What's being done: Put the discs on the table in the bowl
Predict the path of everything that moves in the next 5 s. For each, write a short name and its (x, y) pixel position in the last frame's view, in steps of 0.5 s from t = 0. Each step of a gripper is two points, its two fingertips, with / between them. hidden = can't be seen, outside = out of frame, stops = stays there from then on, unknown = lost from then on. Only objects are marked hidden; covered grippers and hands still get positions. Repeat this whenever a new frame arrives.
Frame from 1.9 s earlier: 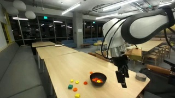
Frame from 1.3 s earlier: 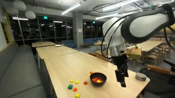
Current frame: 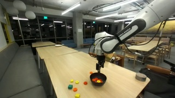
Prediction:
gripper: (102, 68)/(99, 73) (92, 68)/(89, 72) (90, 71)/(88, 76) (91, 71)/(90, 75) (90, 70)/(90, 75) (88, 71)/(88, 75) (88, 73)/(87, 77) (86, 77)/(85, 81) (85, 79)/(84, 84) stops

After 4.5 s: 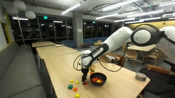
red disc: (85, 83) (85, 83) (85, 83) (85, 83) (85, 83) (85, 83) (85, 83) (85, 83) (85, 80) (85, 78) (92, 74)
gripper: (86, 80)/(84, 84) (86, 80)/(84, 85) (87, 81)/(85, 86) (87, 81)/(86, 86) (88, 80)/(87, 85) (88, 80)/(86, 85) (87, 80)/(86, 85) (87, 80)/(86, 85) (86, 81)/(85, 83) (85, 77)/(84, 80) (93, 73)/(91, 75)

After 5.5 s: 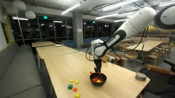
red disc: (99, 73) (99, 78) stops
gripper: (100, 72)/(98, 75) (100, 71)/(97, 75) (91, 72)/(88, 77) (82, 78)/(80, 85) (81, 80)/(78, 86) (79, 79)/(76, 85) (77, 82)/(74, 88) (76, 85)/(73, 92) (76, 85)/(73, 92) (76, 86)/(73, 93) (76, 86)/(74, 91)

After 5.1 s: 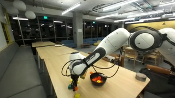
orange disc: (75, 88) (78, 85) (87, 72) (98, 70) (101, 75) (97, 80) stops
gripper: (76, 86)/(74, 90) (78, 84)/(76, 87) (87, 70)/(85, 72) (100, 69)/(98, 71) (102, 73)/(100, 75) (101, 70)/(96, 74) (92, 67)/(88, 70) (87, 70)/(84, 75) (82, 70)/(80, 75) (79, 72)/(77, 76) (79, 75)/(77, 80)

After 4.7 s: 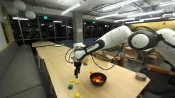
yellow disc: (77, 82) (77, 82) (77, 82) (77, 82) (77, 82) (77, 81) (77, 81) (81, 78) (89, 73) (97, 74) (102, 80)
gripper: (79, 73)/(77, 78) (79, 76)/(77, 80) (78, 77)/(77, 82) (78, 80)/(77, 85) (78, 81)/(77, 86) (77, 81)/(77, 85) (77, 82)/(76, 84) (78, 74)/(77, 76) (88, 69)/(87, 71) (99, 73)/(97, 75) (103, 75)/(100, 78)

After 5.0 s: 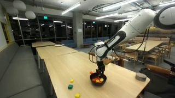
gripper: (103, 75)/(100, 78) (103, 73)/(99, 76) (102, 65)/(98, 68) (102, 60)/(97, 62) (99, 61)/(94, 63) (97, 64)/(92, 66) (95, 67)/(90, 69) (94, 69)/(89, 71) (94, 70)/(89, 72) (94, 71)/(89, 73) (94, 71)/(91, 73)

